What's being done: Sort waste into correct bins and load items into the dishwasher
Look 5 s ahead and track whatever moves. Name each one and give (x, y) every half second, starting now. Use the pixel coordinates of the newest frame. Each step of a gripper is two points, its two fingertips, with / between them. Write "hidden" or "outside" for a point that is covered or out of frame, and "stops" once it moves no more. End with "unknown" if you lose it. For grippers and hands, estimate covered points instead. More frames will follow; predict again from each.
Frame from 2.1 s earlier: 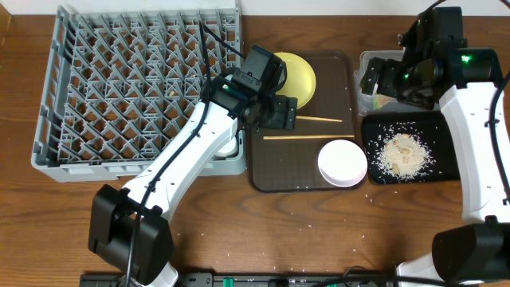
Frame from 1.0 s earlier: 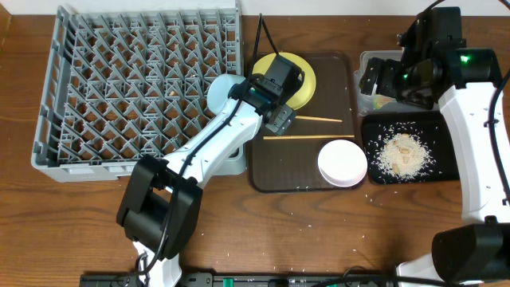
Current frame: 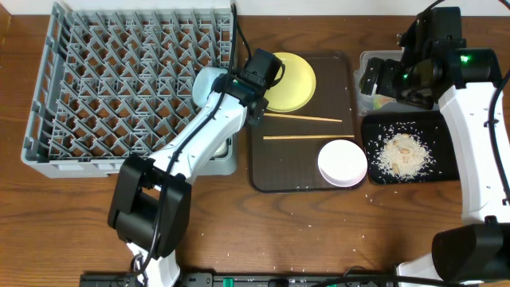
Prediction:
pale pink bowl: (342, 163) (342, 163) (342, 161) (343, 158) (315, 135) (254, 56) (189, 7) (182, 21) (185, 25) (192, 30) (207, 41)
robot's left gripper: (219, 90)/(246, 107) (254, 111)/(280, 121) (307, 146)/(334, 152) (323, 157)/(330, 157) (296, 143)/(297, 143) (210, 42)/(211, 42) (178, 17)/(179, 17) (165, 26)/(166, 26) (171, 29)/(172, 29) (176, 33)/(178, 33) (193, 40)/(205, 43)

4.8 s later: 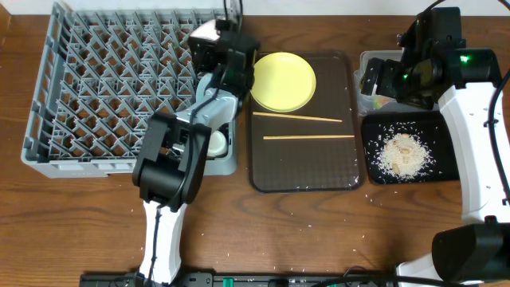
pale pink bowl: (206, 38) (209, 45) stops
yellow plate: (282, 81) (282, 81) (282, 81) (282, 81) (282, 81) (288, 90) (303, 109) (306, 112) (306, 112) (306, 110) (307, 108)
wooden chopstick: (297, 117) (297, 117) (297, 117) (297, 117) (297, 117) (297, 124) (299, 144) stops
wooden chopstick: (308, 137) (308, 137) (308, 137) (308, 137) (308, 137) (308, 137) (309, 147) stops
robot's left gripper: (189, 40)/(196, 42) (187, 40)/(208, 46) (205, 33)/(234, 44) (254, 90)/(279, 90) (275, 91)/(299, 95) (285, 105)/(307, 111) (294, 116)/(316, 124) (263, 106)/(279, 105) (269, 116)/(281, 114) (277, 111)/(279, 111) (272, 92)/(273, 91)

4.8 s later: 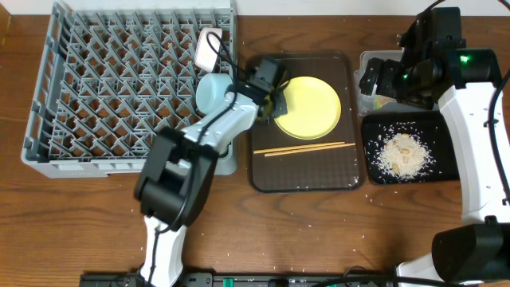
yellow plate: (307, 108) (307, 108) (307, 108) (308, 108) (308, 108) (312, 101) (309, 86) (271, 59) (208, 51) (153, 55) (148, 60)
robot's left gripper: (271, 105)/(272, 105) (267, 92)/(284, 88) (271, 101)/(288, 97) (269, 103)/(286, 99) (271, 103)/(287, 100) (279, 101)/(280, 101) (271, 99)/(272, 98) (243, 55)/(244, 55) (158, 58)/(160, 58) (105, 54)/(106, 53) (107, 56)/(109, 56)

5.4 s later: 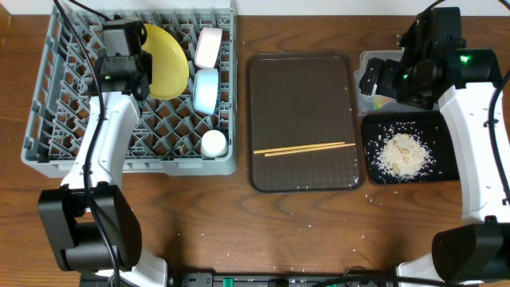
yellow plate: (161, 61) (151, 63) (141, 65) (137, 65) (145, 61) (151, 57) (151, 57) (165, 62) (170, 64) stops
robot's left gripper: (120, 60)/(122, 61) (128, 55)/(150, 58) (161, 57)/(167, 58) (173, 67)/(175, 67) (179, 79)/(180, 79) (179, 77)/(180, 77) (187, 79)/(189, 79) (117, 74)/(119, 74) (145, 77)/(150, 76) (241, 112)/(260, 120) (270, 120)/(286, 134)

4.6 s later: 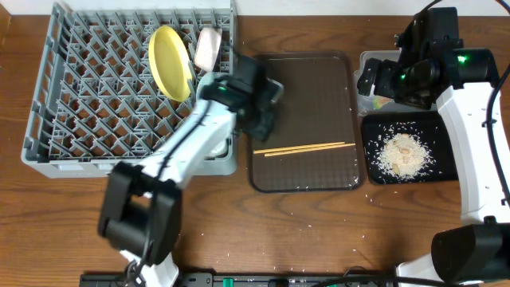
wooden chopstick: (299, 147) (299, 147) (299, 147) (299, 146) (299, 145) (299, 143) (299, 142) (299, 140) stops
robot's left gripper: (253, 118)/(270, 129) (269, 119)/(286, 134) (268, 123)/(284, 140) (285, 131)/(296, 150) (283, 131)/(295, 150) (283, 125)/(295, 144) (285, 122)/(296, 141) (283, 124)/(294, 143) (281, 127)/(293, 146) (288, 112)/(300, 132) (288, 117)/(300, 136)

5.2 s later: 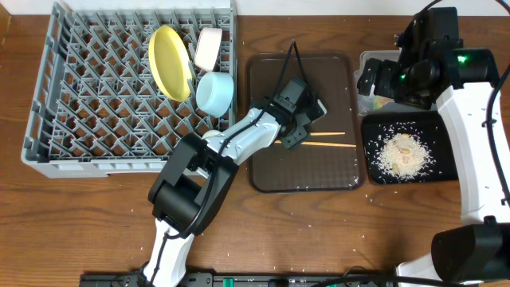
wooden chopstick: (300, 135) (282, 103) (222, 76) (189, 101) hidden hidden (187, 110) stops
wooden chopstick: (310, 143) (312, 152) (313, 157) (313, 157) (313, 157) (313, 157) (313, 157) (313, 157) (313, 158) (282, 137) (207, 86)
robot's left gripper: (288, 118)/(300, 136) (293, 128)/(294, 129) (221, 45)/(222, 45) (173, 81)/(188, 83) (214, 87)/(231, 90) (288, 136)/(303, 144) (306, 156)/(319, 168) (306, 155)/(318, 166) (311, 159)/(312, 160) (296, 140)/(297, 141) (213, 76)/(214, 77)

